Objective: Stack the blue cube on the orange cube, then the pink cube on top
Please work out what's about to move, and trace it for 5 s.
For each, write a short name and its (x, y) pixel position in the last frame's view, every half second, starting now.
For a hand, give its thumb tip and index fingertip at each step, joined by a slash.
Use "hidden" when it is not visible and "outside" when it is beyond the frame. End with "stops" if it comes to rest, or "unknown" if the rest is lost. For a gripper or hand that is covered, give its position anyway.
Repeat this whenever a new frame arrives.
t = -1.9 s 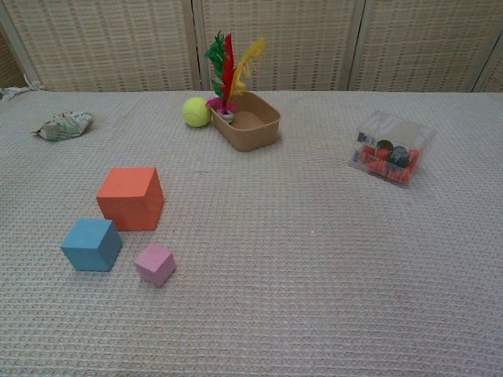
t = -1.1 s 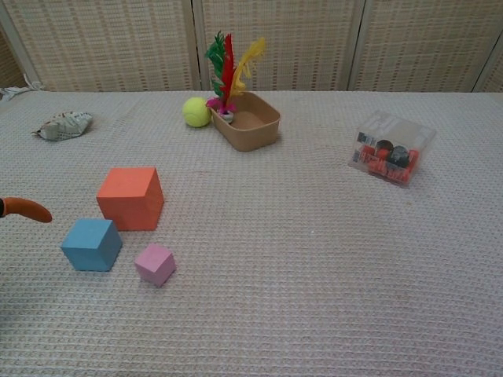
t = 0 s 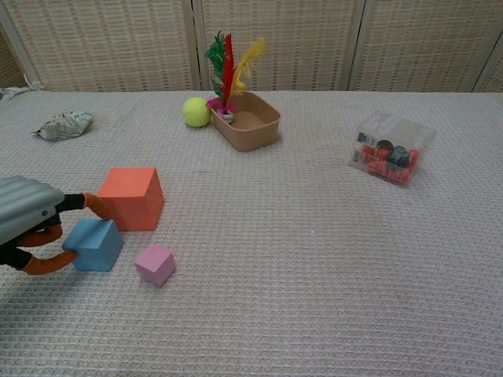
blue cube: (94, 245) (89, 232) (55, 178) (104, 162) (137, 163) (128, 164) (124, 164) (124, 169) stops
left robot hand: (75, 254)/(108, 218) (71, 242)/(100, 207) (35, 188)/(64, 149) (86, 168)/(115, 134) (123, 167)/(148, 137) (117, 170)/(139, 141) (113, 169)/(135, 140) (112, 173)/(135, 144) (112, 174)/(142, 133) (106, 205)/(147, 155) (114, 256)/(158, 207)

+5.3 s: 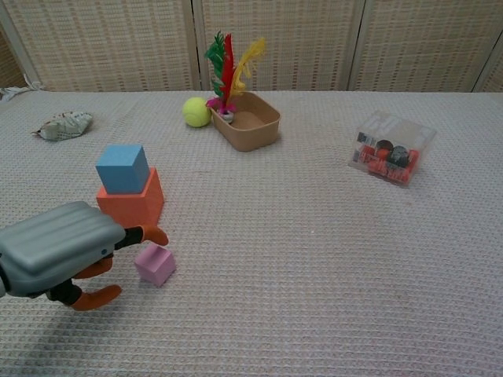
pink cube: (155, 264) (152, 261) (128, 236) (85, 182) (93, 138) (108, 125) (119, 132) (128, 141) (126, 144) stops
left robot hand: (120, 289)/(166, 243) (133, 276)/(165, 243) (114, 246)/(136, 218) (70, 191)/(92, 162) (79, 146)/(98, 117) (97, 132)/(113, 107) (109, 139)/(125, 114) (117, 147)/(133, 123) (115, 151)/(132, 126) stops

